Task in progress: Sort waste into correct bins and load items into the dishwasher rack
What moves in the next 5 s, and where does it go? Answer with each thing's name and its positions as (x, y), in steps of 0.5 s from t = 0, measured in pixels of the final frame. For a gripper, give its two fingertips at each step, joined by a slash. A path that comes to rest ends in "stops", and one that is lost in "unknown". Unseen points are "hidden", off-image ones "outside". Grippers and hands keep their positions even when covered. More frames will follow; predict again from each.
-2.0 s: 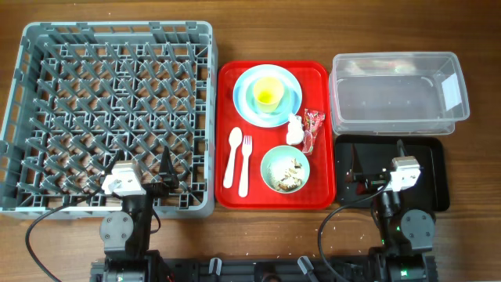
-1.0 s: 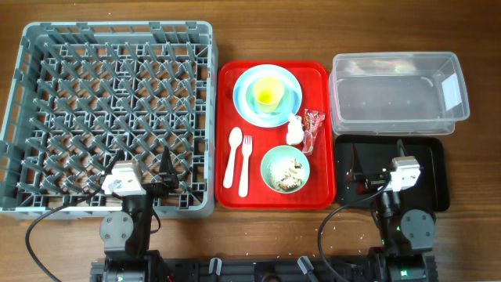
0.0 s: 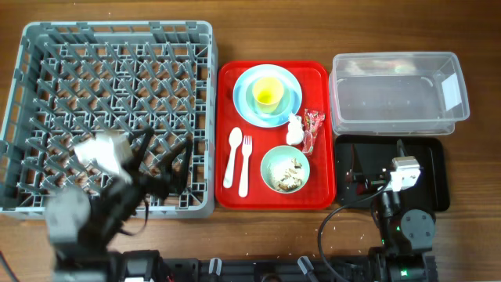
white plastic fork: (245, 165) (245, 165) (245, 165) (245, 165) (245, 165) (245, 157) (244, 148) (244, 143) hidden (202, 125) (203, 124)
robot's left gripper: (153, 130)/(190, 141) (197, 123)/(197, 123) (229, 165)/(236, 164) (247, 162)/(253, 163) (242, 161)/(250, 162) (243, 162)/(250, 163) (244, 156)/(244, 156) (218, 112)/(219, 112) (184, 102)/(184, 102) (191, 110)/(202, 110) (193, 102)/(201, 101)

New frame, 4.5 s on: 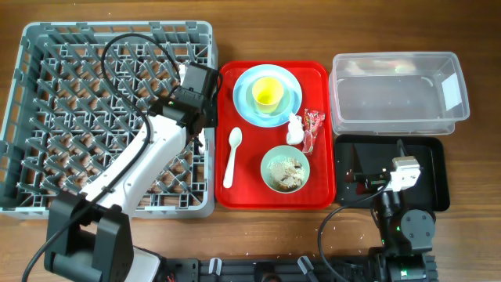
robot's left gripper: (191, 110)/(202, 110) (193, 102)/(201, 101) (191, 103)/(201, 101) (196, 103)/(204, 103) (195, 103)/(201, 103) (192, 97)/(206, 97) (206, 111)/(219, 111) (208, 125)/(214, 124) (208, 127)/(211, 127) (201, 129)/(211, 128) (218, 128)/(222, 128)

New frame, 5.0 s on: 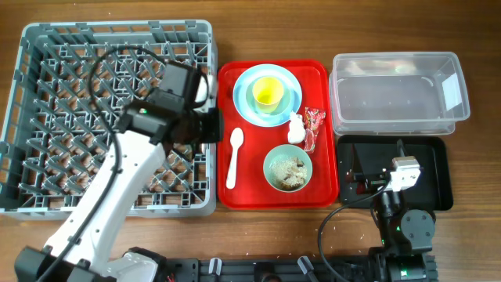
white plastic spoon: (234, 157) (234, 157) (234, 157) (235, 157) (204, 125) hidden hidden hidden (173, 116) stops
robot's left gripper: (218, 128)/(222, 128) (239, 149)/(245, 149) (232, 150)/(239, 151) (235, 152)/(236, 152) (194, 109)/(195, 109) (186, 103)/(188, 103) (220, 142)/(238, 142) (189, 129)/(224, 117) (148, 118)/(173, 92) stops
robot's right gripper: (354, 145)/(397, 141) (354, 145)/(397, 141) (354, 145)/(397, 141) (354, 145)/(397, 141) (354, 145)/(397, 141) (354, 144)/(397, 141) (354, 145)/(397, 141) (353, 145)/(396, 141) (347, 121)/(385, 124) (281, 135)/(302, 134) (286, 131)/(306, 131)

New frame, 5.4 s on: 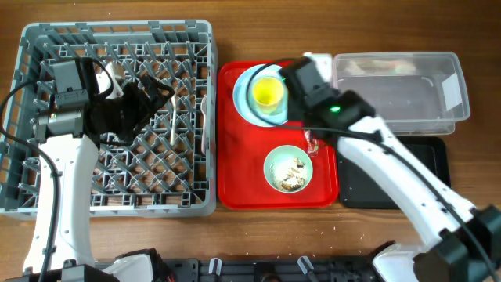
red candy wrapper: (313, 131) (313, 131) (313, 131) (313, 131) hidden (311, 139) (311, 139) (308, 139) (353, 116) (362, 99) (366, 96)
robot's right gripper: (305, 99)/(306, 99) (362, 88)/(396, 98) (321, 135)/(321, 135) (315, 142)/(323, 144) (314, 143)/(315, 143) (343, 100)/(345, 100) (287, 131)/(313, 125) (299, 130)/(299, 130) (355, 76)/(355, 76) (377, 64)/(395, 75) (277, 164)/(291, 162)

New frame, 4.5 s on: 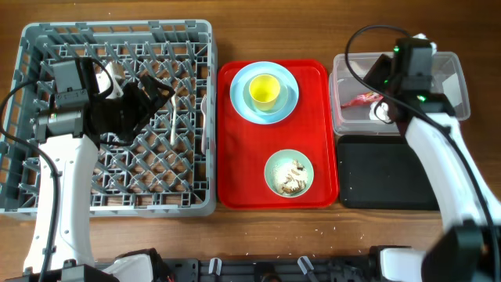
mint green bowl: (289, 173) (289, 173) (289, 173) (291, 172) (294, 172) (294, 172) hidden (392, 156) (395, 146) (394, 139) (394, 134)
robot's right gripper: (377, 64)/(395, 75) (277, 164)/(291, 162) (262, 179)/(275, 177) (268, 185)/(274, 183) (273, 187)/(278, 186) (276, 189)/(278, 189) (345, 140)/(345, 140) (380, 147)/(380, 147) (401, 136)/(401, 136) (405, 128)/(405, 128) (405, 127)/(405, 127)

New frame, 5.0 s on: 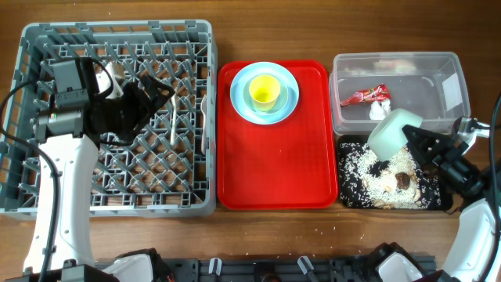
mint green bowl: (394, 134) (352, 141) (310, 149) (268, 156) (268, 156) (268, 156) (268, 156) (268, 156) (242, 159) stops
robot's left gripper: (148, 117)/(173, 91) (148, 117)/(173, 91) (148, 117)/(173, 91) (148, 117)/(173, 91) (148, 117)/(173, 91) (207, 139)/(216, 136) (266, 158)/(275, 159) (255, 163)/(255, 163) (232, 148)/(242, 148) (264, 162)/(276, 165) (262, 172)/(265, 172)
robot's right gripper: (405, 127)/(405, 127) (374, 126)/(374, 126) (259, 164)/(259, 164) (313, 122)/(357, 128) (338, 121)/(382, 132) (318, 134)/(358, 139) (312, 108)/(353, 118) stops

